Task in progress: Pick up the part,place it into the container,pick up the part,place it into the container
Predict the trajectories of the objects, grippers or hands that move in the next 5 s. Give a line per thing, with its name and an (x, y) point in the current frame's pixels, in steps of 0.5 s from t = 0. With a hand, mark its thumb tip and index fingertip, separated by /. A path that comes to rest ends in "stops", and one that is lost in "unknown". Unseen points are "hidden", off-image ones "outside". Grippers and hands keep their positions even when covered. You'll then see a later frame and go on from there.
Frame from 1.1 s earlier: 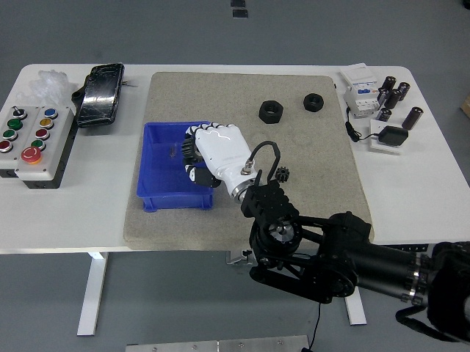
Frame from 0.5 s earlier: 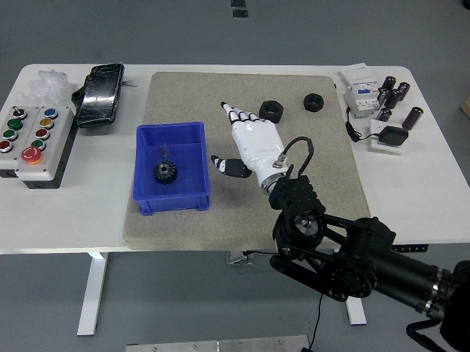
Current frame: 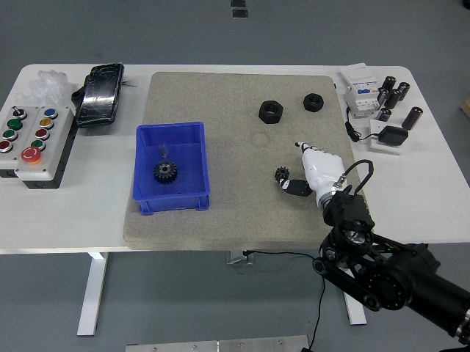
small black gear: (282, 174) (282, 175) (269, 163) (187, 167) (189, 184) stops
white and black robot hand: (281, 180)/(297, 144) (272, 181)/(280, 166) (261, 169)/(267, 155) (184, 177)/(181, 154) (187, 180)/(187, 122) (259, 135)/(273, 106) (311, 124)/(324, 112) (332, 136)/(335, 128) (347, 137)/(321, 127) (371, 134)/(349, 129) (402, 128)/(380, 122)

